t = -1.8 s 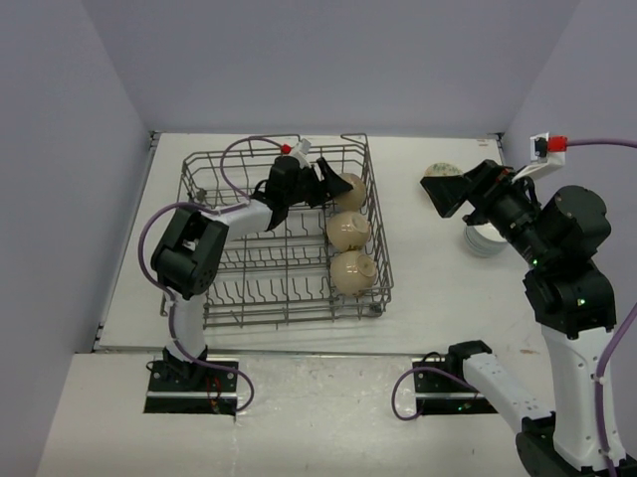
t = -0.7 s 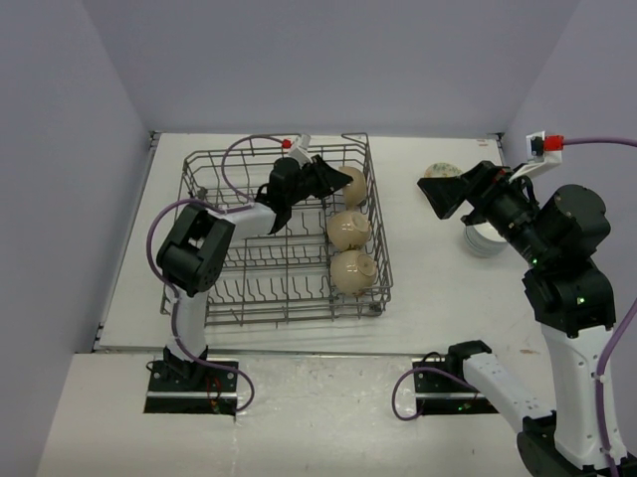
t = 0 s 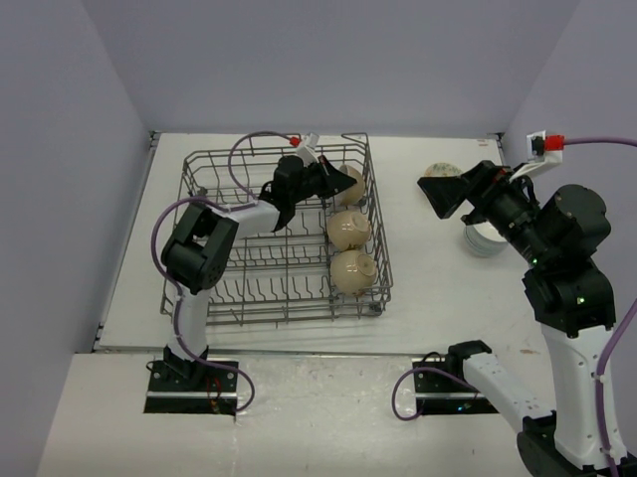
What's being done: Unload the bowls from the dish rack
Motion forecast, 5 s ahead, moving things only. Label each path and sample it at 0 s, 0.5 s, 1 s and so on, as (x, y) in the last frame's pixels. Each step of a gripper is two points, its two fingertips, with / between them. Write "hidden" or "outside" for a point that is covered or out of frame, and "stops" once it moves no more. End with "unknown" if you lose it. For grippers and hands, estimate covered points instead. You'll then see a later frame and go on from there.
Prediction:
beige bowl: (350, 185) (345, 163) (341, 152) (355, 125) (378, 166) (381, 185) (388, 185) (443, 179) (419, 208) (409, 226) (411, 236)
robot's left gripper: (353, 181)/(354, 181) (352, 167)/(352, 167) (349, 159)/(349, 159) (378, 136)/(378, 136) (384, 197)/(384, 197) (385, 216)/(385, 216) (384, 180)/(389, 223) (282, 140)/(327, 168) (251, 178)/(294, 185) (246, 174)/(288, 178) (252, 175)/(290, 177)
robot's right gripper: (422, 178)/(453, 177) (421, 177)/(451, 176) (422, 175)/(454, 175) (441, 162)/(477, 167) (410, 131)/(447, 133) (395, 178)/(414, 175) (405, 183)/(407, 182) (464, 185)/(466, 186) (434, 224)/(436, 225) (423, 236)/(425, 237) (421, 239)/(431, 243)

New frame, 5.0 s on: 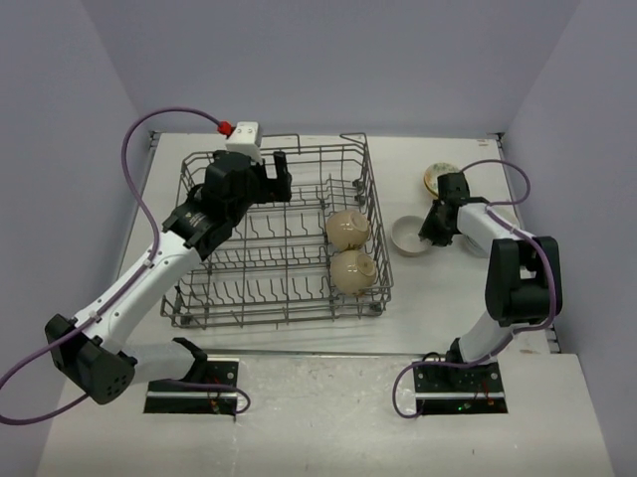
beige bowl: (348, 231) (348, 231) (348, 231) (349, 230) (350, 228) (351, 225) (352, 222) (353, 218) (352, 185) (351, 177) (348, 196)
robot's left gripper: (252, 175)/(290, 177) (291, 191)/(322, 186) (308, 219)/(335, 207) (319, 233)/(346, 222) (331, 226)/(354, 216) (343, 222)/(357, 216) (357, 216)/(360, 215) (361, 218)/(363, 217) (362, 189)/(363, 189) (363, 201)/(364, 203) (360, 229)/(360, 232)
robot's right gripper: (421, 239)/(431, 243) (426, 199)/(458, 216) (447, 174)/(482, 190) (449, 178)/(485, 192) (448, 179)/(484, 193) (445, 180)/(482, 192) (440, 181)/(477, 192) (439, 180)/(475, 191) (433, 179)/(470, 188) (396, 147)/(436, 146) (365, 171)/(405, 162)

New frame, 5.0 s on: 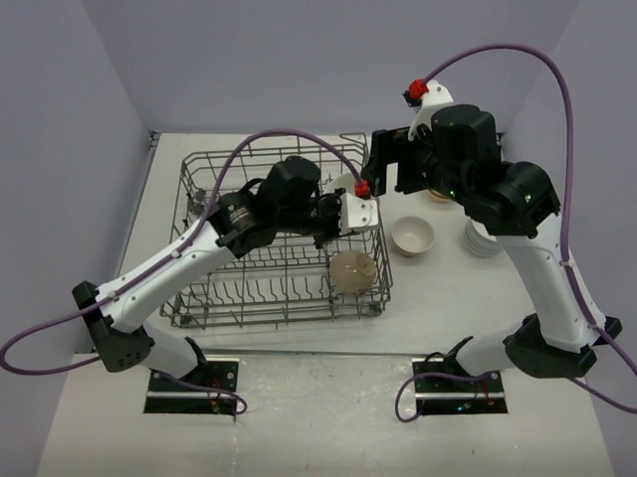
beige bowl: (348, 197) (347, 203) (342, 209) (396, 175) (429, 193) (416, 213) (415, 223) (415, 227) stops
robot's left gripper: (360, 229)/(360, 232) (357, 238)/(357, 240) (352, 243)/(351, 247) (305, 161)/(335, 202) (239, 162)/(282, 170) (241, 173)/(282, 183) (250, 175)/(290, 187) (257, 176)/(296, 190) (257, 176)/(296, 190) (259, 176)/(297, 191) (268, 177)/(305, 190)
robot's right gripper: (365, 171)/(405, 162) (358, 203)/(390, 192) (360, 210)/(363, 209) (403, 178)/(405, 178) (444, 212)/(446, 213) (430, 222)/(432, 223) (430, 234)/(432, 235) (431, 234)/(433, 236) (428, 232)/(437, 236) (432, 233)/(434, 234) (427, 230)/(439, 236)

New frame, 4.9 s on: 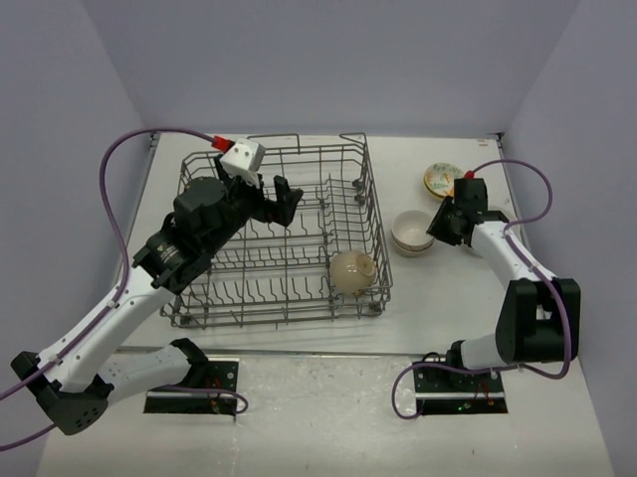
beige bowl: (353, 272) (353, 272) (353, 272) (354, 273) (355, 273) (356, 271) (357, 270) (357, 268) (358, 264) (351, 237) (345, 213)
robot's left gripper: (263, 176)/(301, 191) (311, 225)/(341, 223) (314, 257)/(345, 248) (321, 266)/(350, 256) (332, 267)/(360, 257) (337, 266)/(361, 257) (349, 259)/(366, 251) (360, 256)/(364, 253) (366, 257)/(367, 257) (363, 248)/(364, 249) (359, 223)/(360, 224)
robot's right gripper: (429, 232)/(437, 236) (436, 212)/(450, 219) (447, 200)/(464, 208) (446, 203)/(465, 210) (443, 204)/(462, 211) (442, 204)/(460, 212) (441, 205)/(459, 212) (440, 205)/(459, 212) (438, 205)/(457, 212) (440, 196)/(463, 203) (437, 194)/(461, 202)

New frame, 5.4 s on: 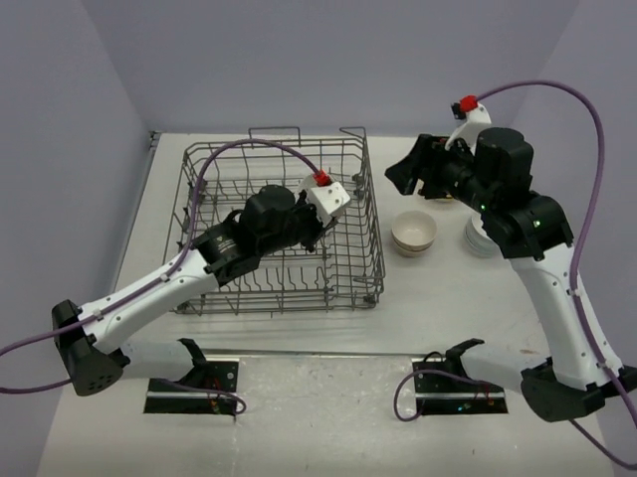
beige bowl: (322, 198) (324, 223) (357, 200) (390, 177) (415, 187) (419, 211) (415, 220) (414, 224) stops
robot's left gripper: (335, 219)/(336, 220) (331, 257)/(331, 259) (329, 261)/(330, 262) (288, 196)/(316, 234) (168, 180)/(211, 174) (163, 195)/(205, 188) (167, 193)/(210, 187) (170, 192)/(213, 187) (172, 191)/(215, 187) (175, 191)/(217, 188) (177, 191)/(219, 188)
robot's right gripper: (389, 171)/(415, 170) (335, 209)/(361, 199) (336, 227)/(337, 226) (352, 202)/(355, 201) (451, 198)/(454, 199) (432, 218)/(435, 219) (430, 228)/(433, 230) (428, 228)/(434, 231) (428, 227)/(436, 231) (434, 227)/(438, 229) (428, 226)/(447, 235)

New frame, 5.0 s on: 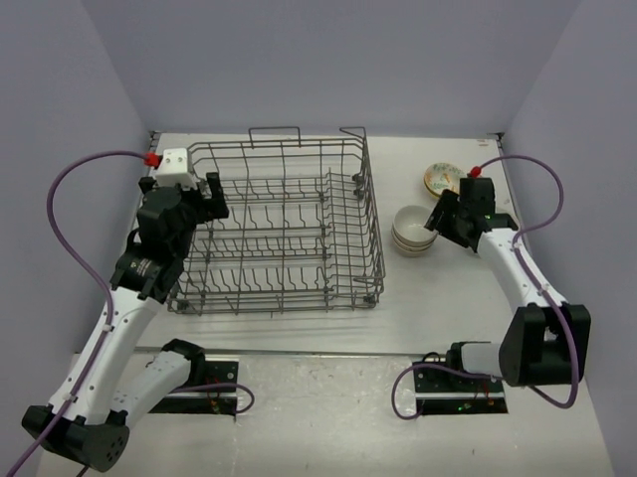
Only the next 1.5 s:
robot's left gripper: (178, 191)/(220, 188) (148, 207)/(189, 194) (123, 241)/(165, 224) (131, 242)/(173, 227)
robot's right gripper: (428, 225)/(448, 235) (465, 185)/(505, 199) (463, 221)/(506, 226) (458, 225)/(500, 231)

